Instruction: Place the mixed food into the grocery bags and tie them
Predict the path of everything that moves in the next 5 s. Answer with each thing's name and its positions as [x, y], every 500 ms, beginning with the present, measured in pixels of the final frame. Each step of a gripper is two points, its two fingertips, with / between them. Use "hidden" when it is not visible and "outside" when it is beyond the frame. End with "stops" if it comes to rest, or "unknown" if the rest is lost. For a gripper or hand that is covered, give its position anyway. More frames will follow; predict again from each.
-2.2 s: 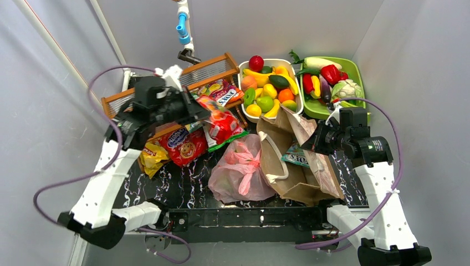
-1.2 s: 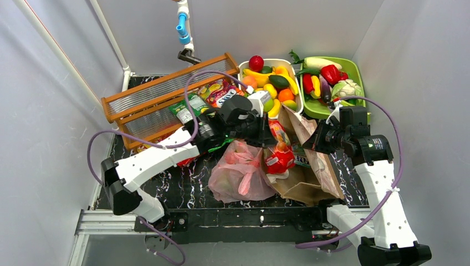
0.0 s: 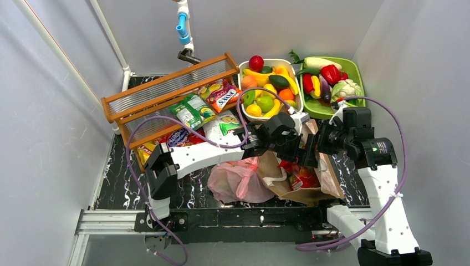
pink plastic bag: [241, 171] [241, 171] [241, 171] [241, 171] [241, 171] [241, 171] [241, 171] [240, 171] [237, 170] [227, 165] [234, 152]
robot's left gripper: [302, 161]/[319, 168] [294, 143]/[313, 156] [263, 134]/[284, 150] [236, 154]/[255, 169] [245, 161]/[263, 178] [240, 159]/[256, 175] [243, 159]/[254, 171] [245, 162]/[245, 162] [236, 150]/[236, 150] [234, 138]/[234, 138] [249, 125]/[249, 125]
robot's right gripper: [307, 144]/[307, 144] [306, 144]/[306, 144] [310, 142]/[310, 142] [325, 140]/[325, 140] [326, 140]/[326, 140] [326, 142]/[326, 142] [326, 142]/[326, 142] [326, 142]/[326, 142] [325, 141]/[325, 141] stops

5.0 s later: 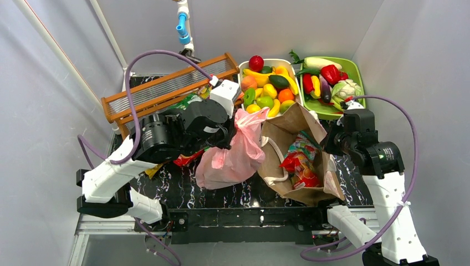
pink plastic bag: [233, 152] [268, 151] [284, 149] [293, 151] [290, 157] [286, 159] [286, 159] [289, 158] [291, 154] [292, 151] [292, 148]
brown paper bag: [300, 157] [300, 157] [300, 158] [300, 159] [301, 160] [304, 161] [306, 162] [308, 162] [309, 160] stops
robot's left gripper: [240, 130]/[240, 130] [280, 121]/[280, 121] [311, 117]/[311, 117] [322, 127]/[322, 127] [320, 139]/[324, 141] [291, 130]/[314, 137] [233, 157]/[253, 162] [250, 177]/[266, 183] [254, 175]/[267, 179] [257, 179]/[267, 180] [272, 177]/[275, 177]

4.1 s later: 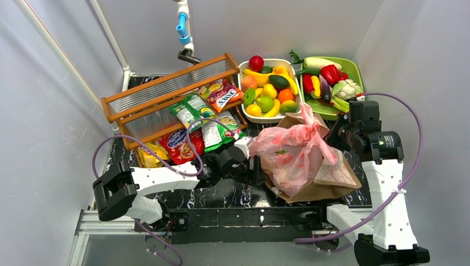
pink plastic bag: [292, 153] [292, 150] [292, 148] [293, 145] [295, 138] [287, 143] [294, 143] [295, 144] [294, 145] [293, 147] [293, 149]
brown paper bag: [309, 159] [310, 158] [311, 157] [311, 155] [300, 152] [289, 155] [292, 156] stops
robot's left gripper: [254, 175]/[267, 179] [256, 179]/[266, 180] [271, 177]/[276, 177] [275, 173]/[275, 173] [269, 154]/[269, 154] [256, 158]/[256, 158] [260, 157]/[260, 157] stops
robot's right gripper: [324, 138]/[324, 138] [326, 136]/[326, 136] [325, 135]/[325, 135] [324, 135]/[324, 135] [319, 138]/[319, 138] [314, 140]/[329, 151] [326, 126]/[336, 133] [286, 125]/[290, 126] [270, 125]/[275, 127] [265, 143]/[271, 144] [272, 151]/[278, 152]

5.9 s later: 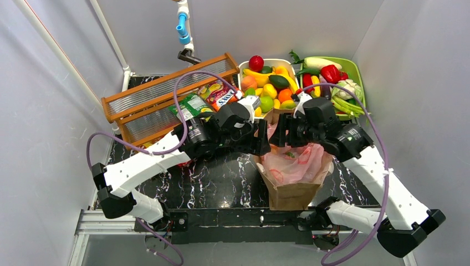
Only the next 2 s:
robot's left gripper: [257, 144]/[272, 149] [249, 124]/[272, 133] [207, 120]/[232, 129] [180, 148]/[204, 153] [166, 160]/[189, 164]
robot's right gripper: [269, 139]/[283, 138] [271, 130]/[284, 127] [289, 132]/[307, 126] [306, 145]/[326, 140] [322, 155]/[343, 155]

